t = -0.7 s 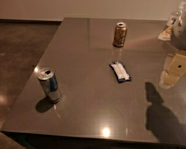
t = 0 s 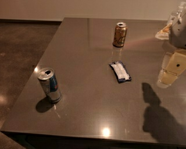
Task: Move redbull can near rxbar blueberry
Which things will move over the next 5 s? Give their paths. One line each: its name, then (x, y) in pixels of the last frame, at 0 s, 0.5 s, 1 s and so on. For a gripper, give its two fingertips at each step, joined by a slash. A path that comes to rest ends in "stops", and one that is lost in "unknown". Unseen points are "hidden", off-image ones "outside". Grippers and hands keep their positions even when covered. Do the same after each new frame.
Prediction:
blue and silver Red Bull can: (50, 85) (50, 85) (50, 85) (50, 85) (50, 85) (50, 85) (50, 85) (50, 85) (50, 85) (51, 84) (59, 77)
robot gripper: (162, 85)/(157, 36) (135, 88)/(131, 38) (107, 91)/(104, 40) (85, 93)/(86, 43) (62, 96)/(69, 46) (48, 108)/(55, 55) (42, 109)/(49, 58) (39, 107)/(47, 58) (40, 98)/(45, 63) (43, 88)/(43, 70) (52, 77)/(51, 65)

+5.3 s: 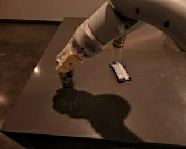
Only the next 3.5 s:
blue and silver Red Bull can: (66, 71) (79, 65) (92, 59) (101, 57) (105, 57) (106, 59) (107, 61) (106, 62)
robot gripper: (60, 70)/(58, 59) (74, 63)/(74, 52) (88, 56)/(89, 45) (97, 54)/(97, 44) (101, 54)/(102, 44) (103, 56)/(104, 46) (103, 58)/(104, 48) (103, 59)/(104, 49)

